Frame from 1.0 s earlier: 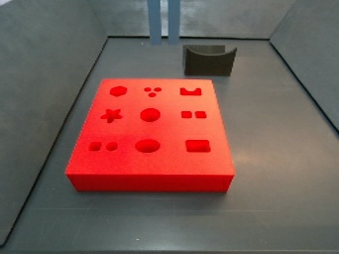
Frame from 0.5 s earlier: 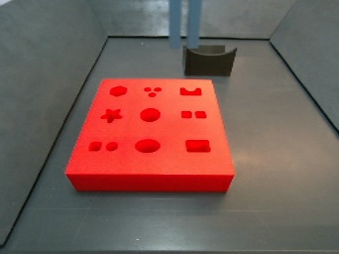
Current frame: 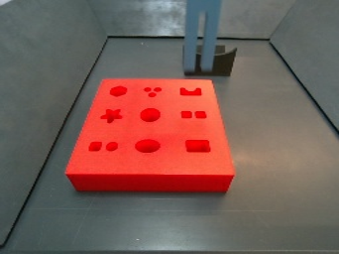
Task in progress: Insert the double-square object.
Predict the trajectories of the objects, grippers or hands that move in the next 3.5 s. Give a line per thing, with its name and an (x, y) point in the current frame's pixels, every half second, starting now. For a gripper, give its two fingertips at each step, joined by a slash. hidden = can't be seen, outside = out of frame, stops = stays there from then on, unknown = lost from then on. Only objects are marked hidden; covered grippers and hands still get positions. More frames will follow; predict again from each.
blue double-square peg: (202, 20) (215, 32) (221, 42) (223, 49) (220, 56) (217, 61) (211, 66) (208, 69)
robot gripper: outside outside (208, 29)/(247, 30) (207, 33)/(246, 34) (205, 39)/(243, 41) (202, 45)/(240, 48) (196, 51)/(233, 55) (192, 55)/(229, 59)

